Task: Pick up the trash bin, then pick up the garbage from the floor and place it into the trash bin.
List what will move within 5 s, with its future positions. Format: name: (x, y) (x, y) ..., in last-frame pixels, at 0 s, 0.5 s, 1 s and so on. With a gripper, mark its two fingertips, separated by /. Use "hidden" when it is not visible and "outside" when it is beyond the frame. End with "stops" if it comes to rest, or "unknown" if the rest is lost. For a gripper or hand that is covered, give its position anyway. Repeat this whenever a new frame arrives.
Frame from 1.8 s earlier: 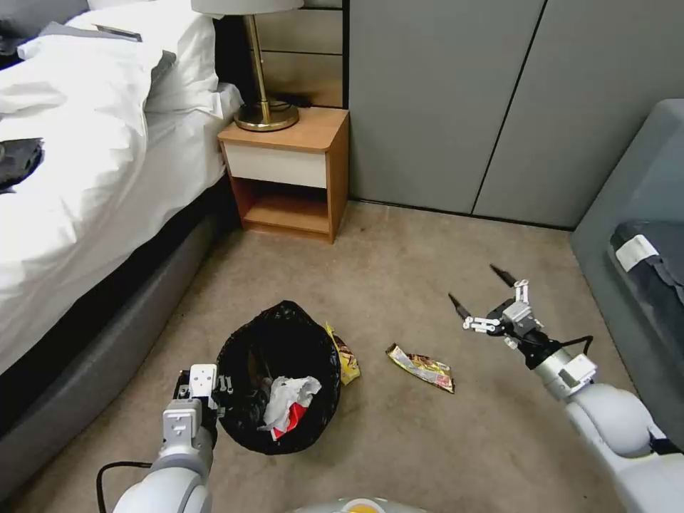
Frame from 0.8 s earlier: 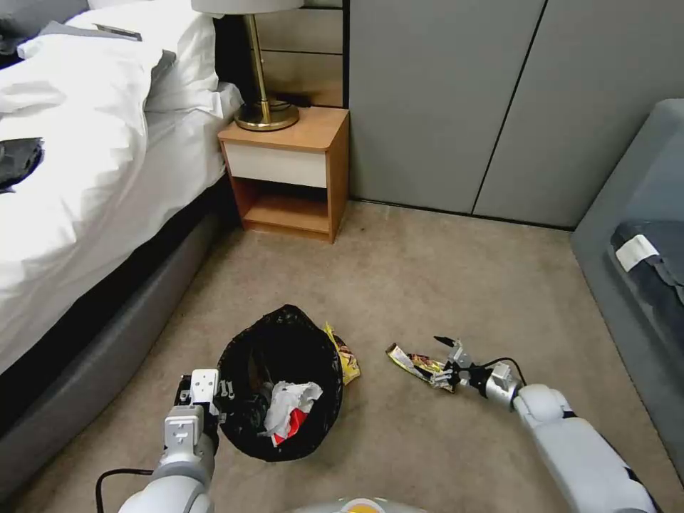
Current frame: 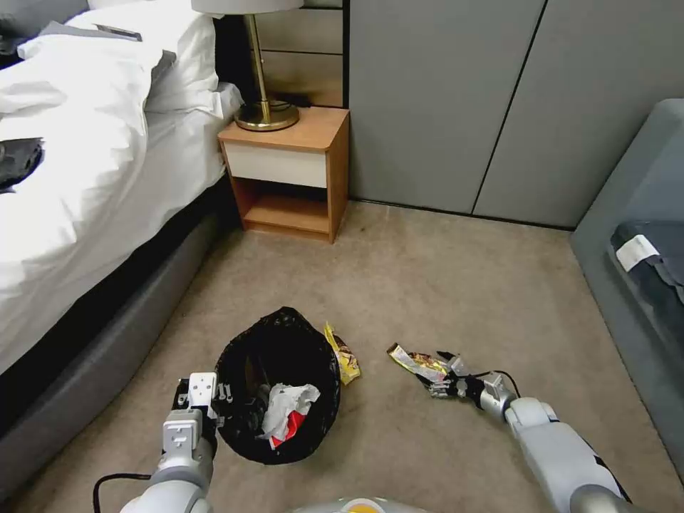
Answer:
long multicolored snack wrapper: (422, 366) (418, 363) (423, 349) (405, 336) (331, 363) (299, 369) (290, 349) (287, 386) (275, 385) hidden hidden
robot's right gripper: (437, 351)/(417, 372) (431, 360)/(420, 370) (429, 357)/(429, 357) (414, 316)/(414, 316) (328, 346)/(328, 346) (306, 375)/(306, 376) (296, 353)/(296, 353) (302, 345)/(287, 374) (312, 333)/(286, 389) (348, 247)/(303, 302) (459, 230)/(397, 254)

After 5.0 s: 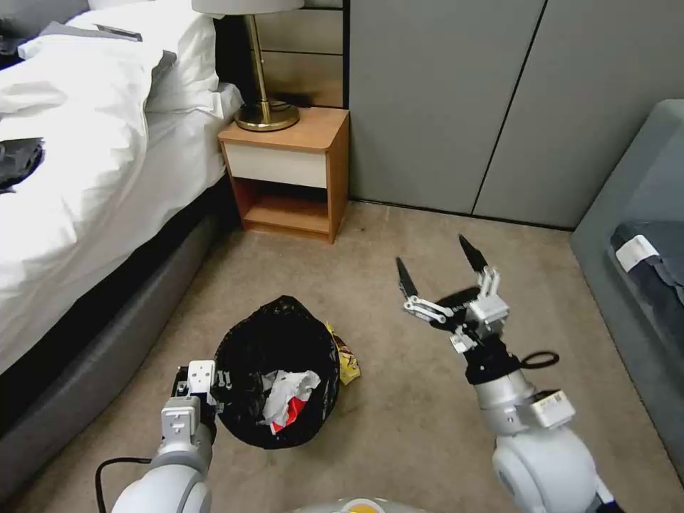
yellow snack bag: (343, 357) (343, 357) (362, 356) (398, 362) (420, 366) (420, 366) (420, 366) (420, 366) (420, 361) (419, 354) (418, 347)
small white plastic bottle: hidden hidden (336, 376) (369, 379) (389, 380) stops
robot's right gripper: (459, 230)/(397, 254) (468, 261)/(412, 276) (466, 254)/(410, 271) (458, 250)/(404, 269) (439, 273)/(401, 292) (430, 302)/(398, 316) (415, 324)/(385, 339) (422, 341)/(394, 354) (418, 347)/(398, 356) (414, 346)/(407, 350) (410, 336)/(410, 337)

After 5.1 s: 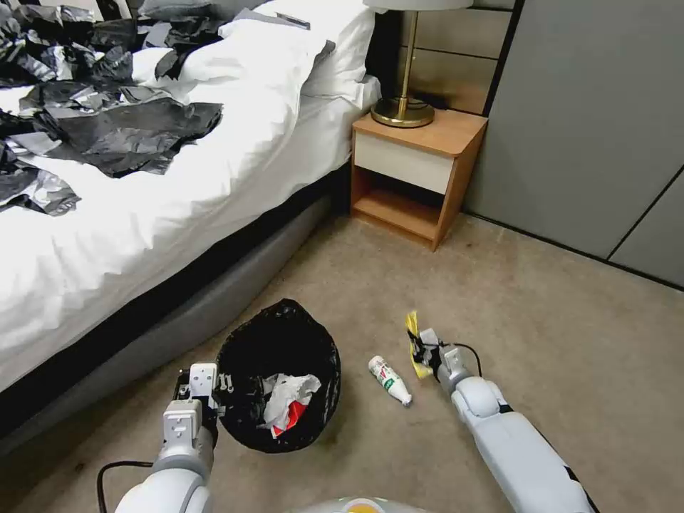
yellow snack bag: (418, 345) (352, 311) (299, 352) (284, 364) (268, 375) (263, 378) stops
robot's right gripper: (408, 329)/(408, 329) (333, 264)/(333, 265) (271, 346)/(271, 346) (262, 344)/(259, 350) (270, 331)/(253, 364) (283, 308)/(254, 364) (419, 235)/(361, 267) (433, 278)/(381, 298) (405, 329)/(371, 355) (393, 364)/(365, 390) (379, 362)/(358, 380)

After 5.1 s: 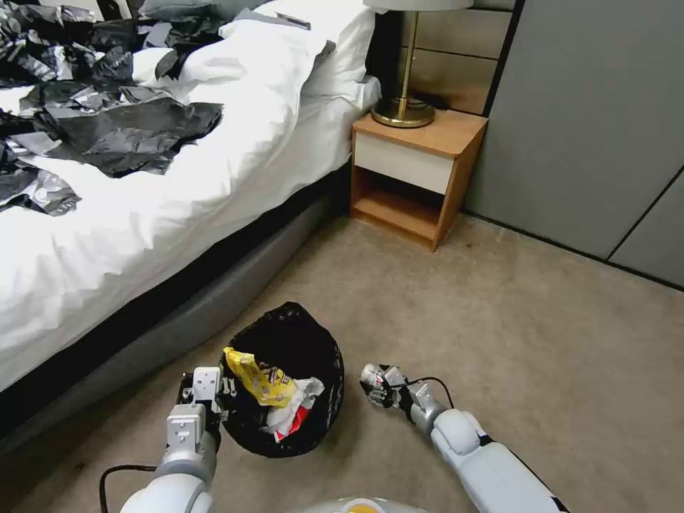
yellow snack bag: (261, 379) (261, 378) (261, 378) (264, 381) (265, 381) (268, 379) (275, 376) (273, 373) stops
small white plastic bottle: (383, 386) (385, 382) (370, 341) (327, 342) (313, 355) (317, 371) (312, 381) (307, 380) stops
robot's right gripper: (376, 366)/(360, 380) (378, 368)/(371, 374) (353, 313)/(345, 319) (286, 313)/(278, 327) (300, 327)/(290, 344) (315, 315)/(290, 359) (316, 312)/(287, 363) (349, 231)/(299, 279) (457, 255)/(403, 272) (454, 280)/(403, 294) (452, 282)/(402, 297)

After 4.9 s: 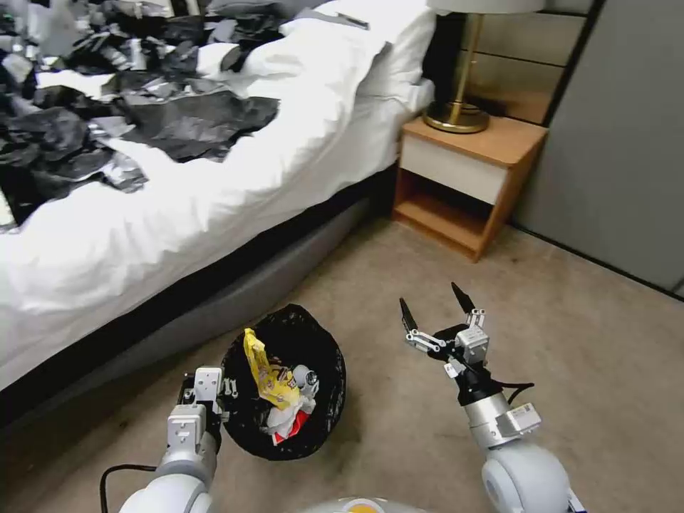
trash bin with black liner: (283, 384) (284, 387) (284, 390) (284, 390) (284, 389) (283, 388) (282, 387) (282, 387) (282, 386) (284, 383) (271, 351)
long multicolored snack wrapper: hidden hidden hidden hidden (276, 370) (274, 368) (274, 368) (274, 368) (274, 368) (276, 363) (260, 334)
yellow snack bag: (269, 373) (269, 375) (269, 377) (269, 377) (269, 377) (268, 376) (267, 375) (267, 375) (267, 374) (269, 371) (256, 343)
small white plastic bottle: (305, 379) (306, 382) (307, 384) (307, 384) (307, 384) (305, 382) (305, 382) (305, 382) (305, 380) (308, 378) (300, 350)
robot's left gripper: (228, 363)/(229, 363) (227, 365)/(229, 365) (228, 367)/(230, 367) (228, 367)/(230, 367) (229, 368)/(230, 368) (227, 366)/(228, 366) (226, 366)/(227, 366) (226, 365)/(228, 365) (226, 364)/(228, 364) (227, 360)/(229, 360) (218, 328)/(220, 328)
robot's right gripper: (452, 281)/(402, 296) (446, 286)/(397, 302) (431, 283)/(382, 300) (426, 283)/(377, 301) (426, 287)/(378, 305) (426, 287)/(378, 305) (426, 288)/(377, 306) (425, 288)/(376, 307) (424, 288)/(375, 307) (425, 288)/(376, 308) (419, 288)/(372, 307)

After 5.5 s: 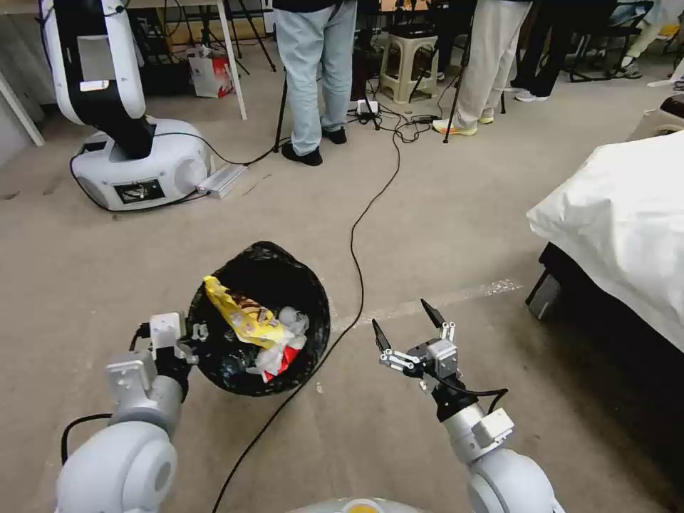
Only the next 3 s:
trash bin with black liner: (259, 320) (229, 332) (214, 347) (215, 360) (222, 363) (224, 350) (226, 338)
long multicolored snack wrapper: (245, 305) (220, 319) (207, 334) (209, 348) (218, 356) hidden hidden
yellow snack bag: (243, 314) (214, 327) (199, 342) (201, 354) (208, 355) (209, 338) (210, 322)
small white plastic bottle: (293, 322) (263, 335) (248, 349) (249, 361) (255, 362) (256, 345) (256, 328)
robot's left gripper: (196, 309)/(198, 309) (165, 325)/(166, 325) (159, 352)/(161, 351) (165, 364)/(168, 363) (159, 363)/(187, 353) (141, 358)/(191, 339) (144, 336)/(196, 321)
robot's right gripper: (422, 298)/(374, 317) (421, 302)/(373, 324) (416, 305)/(370, 328) (413, 308)/(367, 332) (410, 311)/(364, 335) (407, 315)/(361, 341) (420, 308)/(371, 327)

